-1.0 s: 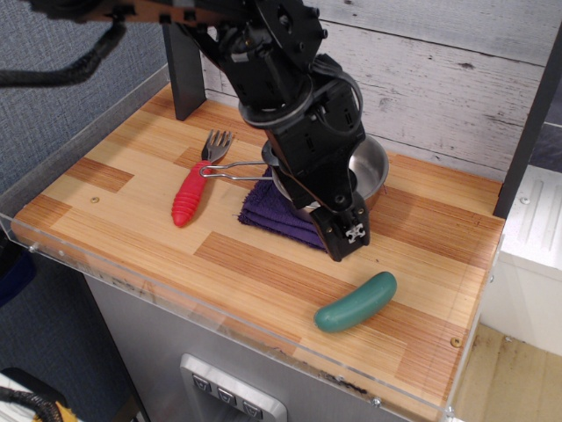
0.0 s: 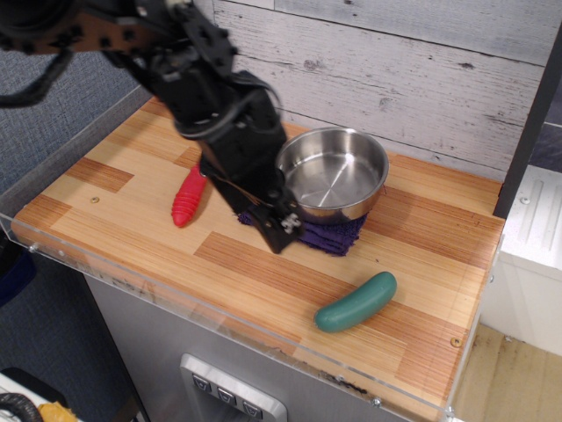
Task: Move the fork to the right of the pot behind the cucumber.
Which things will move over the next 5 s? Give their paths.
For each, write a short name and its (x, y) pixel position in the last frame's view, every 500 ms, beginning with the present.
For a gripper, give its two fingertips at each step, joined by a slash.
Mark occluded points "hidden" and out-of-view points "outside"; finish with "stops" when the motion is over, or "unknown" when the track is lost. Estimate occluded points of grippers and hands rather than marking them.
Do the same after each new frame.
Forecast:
fork with red handle: (199, 178) (199, 178) (199, 178) (199, 178) (199, 178) (184, 178) (169, 178) (185, 164) (247, 142) (345, 171) (421, 209)
black robot gripper: (240, 211)/(277, 253) (201, 217)/(253, 244) (174, 215)/(234, 233) (159, 206)/(217, 220) (155, 203)/(209, 216) (148, 200)/(191, 213) (140, 198)/(172, 210) (152, 185)/(186, 198) (207, 164)/(245, 182) (306, 190)/(342, 213) (377, 224)/(411, 253)

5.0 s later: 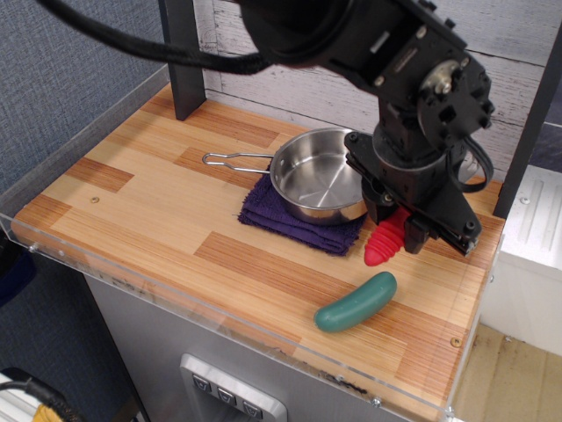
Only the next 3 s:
fork with red handle: (421, 209) (418, 213) (409, 229) stops
black robot gripper: (377, 224)/(411, 253) (374, 230)/(405, 257) (369, 244)/(398, 270) (370, 239)/(412, 276) (367, 238)/(418, 280) (349, 186)/(405, 228) (338, 156)/(396, 198)

